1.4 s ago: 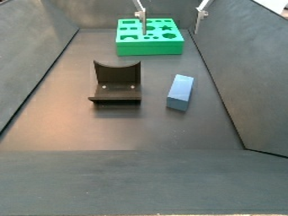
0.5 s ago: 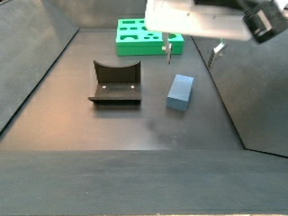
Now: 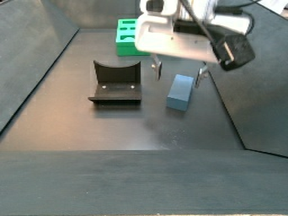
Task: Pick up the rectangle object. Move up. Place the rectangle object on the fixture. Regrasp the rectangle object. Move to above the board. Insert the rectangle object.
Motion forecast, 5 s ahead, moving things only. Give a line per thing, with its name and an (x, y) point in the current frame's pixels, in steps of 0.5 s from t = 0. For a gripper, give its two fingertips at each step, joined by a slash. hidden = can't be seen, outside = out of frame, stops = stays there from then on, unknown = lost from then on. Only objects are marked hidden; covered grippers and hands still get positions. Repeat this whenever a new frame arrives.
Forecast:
blue rectangular block: (180, 92) (179, 92) (178, 92) (178, 90) (179, 88) (180, 74) (182, 59) (186, 37) (179, 21) (162, 15) (146, 14)
gripper: (160, 79)/(193, 85) (160, 91)/(192, 98) (169, 98)/(183, 101) (169, 97)/(183, 100) (169, 94)/(183, 97) (170, 82)/(185, 86) (171, 66)/(187, 70) (174, 45)/(192, 49) (172, 29)/(190, 31) (153, 24)/(170, 25) (137, 21)/(153, 22)

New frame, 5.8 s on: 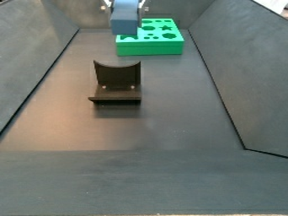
blue rectangular block: (125, 16) (116, 19) (114, 25) (117, 51) hidden hidden (117, 77) stops
gripper: (116, 25)/(134, 25) (107, 28)/(126, 28) (106, 31)/(124, 30) (109, 59)/(126, 58) (109, 81)/(124, 80) (103, 85)/(129, 84) (96, 70)/(130, 69) (92, 47)/(130, 45) (92, 15)/(130, 11) (94, 8)/(131, 3) (94, 10)/(132, 5)

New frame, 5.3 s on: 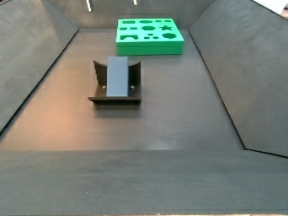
blue rectangular block: (117, 77) (117, 77) (117, 77) (117, 77) (117, 77) (117, 77) (117, 76) (117, 73) (118, 53) (120, 26) (122, 5)
gripper: (94, 10)/(132, 5) (93, 9)/(133, 5) (93, 6)/(134, 4) (94, 9)/(134, 6) (100, 44)/(136, 41) (102, 65)/(136, 62) (102, 73)/(134, 71) (111, 72)/(125, 71) (111, 48)/(127, 48) (113, 19)/(129, 20) outside

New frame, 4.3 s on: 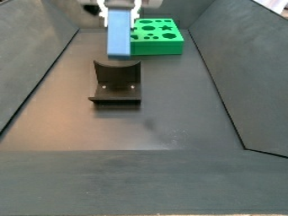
blue rectangular block: (119, 34) (121, 13) (123, 1) hidden hidden hidden hidden hidden hidden hidden hidden
gripper: (112, 31)/(128, 32) (114, 1)/(131, 2) outside outside outside outside outside outside outside outside outside

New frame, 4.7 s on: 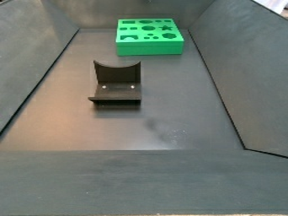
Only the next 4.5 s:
blue rectangular block: hidden hidden hidden (129, 0) (127, 2) (127, 5) (127, 8) stops
gripper: outside outside outside outside outside (121, 0)/(131, 1) (122, 3)/(131, 4) stops

